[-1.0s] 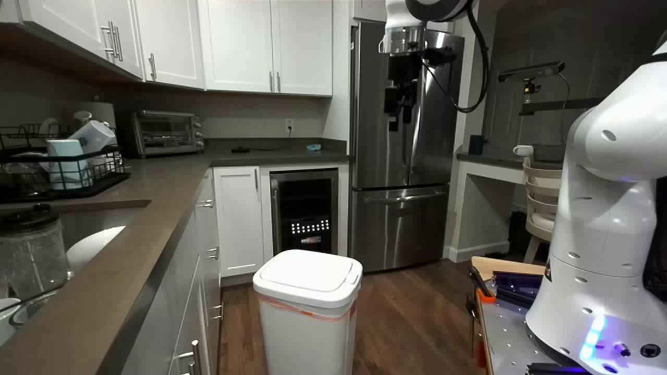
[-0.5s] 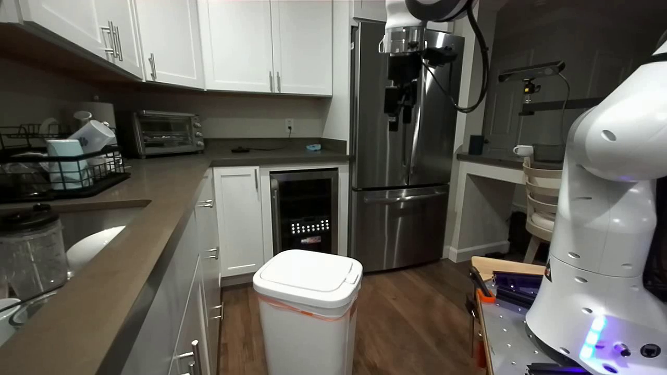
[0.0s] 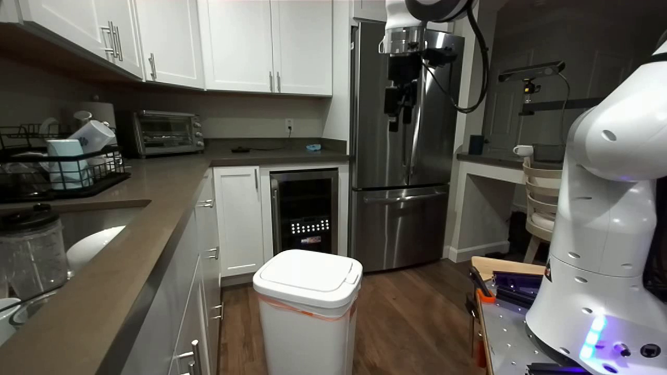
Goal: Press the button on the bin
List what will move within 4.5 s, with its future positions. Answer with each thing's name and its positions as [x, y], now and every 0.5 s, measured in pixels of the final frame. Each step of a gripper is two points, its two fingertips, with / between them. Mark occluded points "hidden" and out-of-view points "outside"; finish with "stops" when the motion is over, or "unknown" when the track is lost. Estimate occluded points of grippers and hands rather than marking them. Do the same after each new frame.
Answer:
white bin lid: [305, 271] [305, 271] [305, 271] [305, 271] [305, 271] [305, 271] [305, 271] [305, 271] [292, 257] [278, 242]
gripper: [407, 124]/[394, 131] [403, 167]/[390, 176] [396, 219]/[382, 228] [376, 252]/[364, 263] [358, 264]/[348, 275] [357, 259]/[347, 269] [369, 260]/[359, 269] [371, 266]/[360, 276] [369, 268]/[358, 279] [365, 265]/[354, 275]

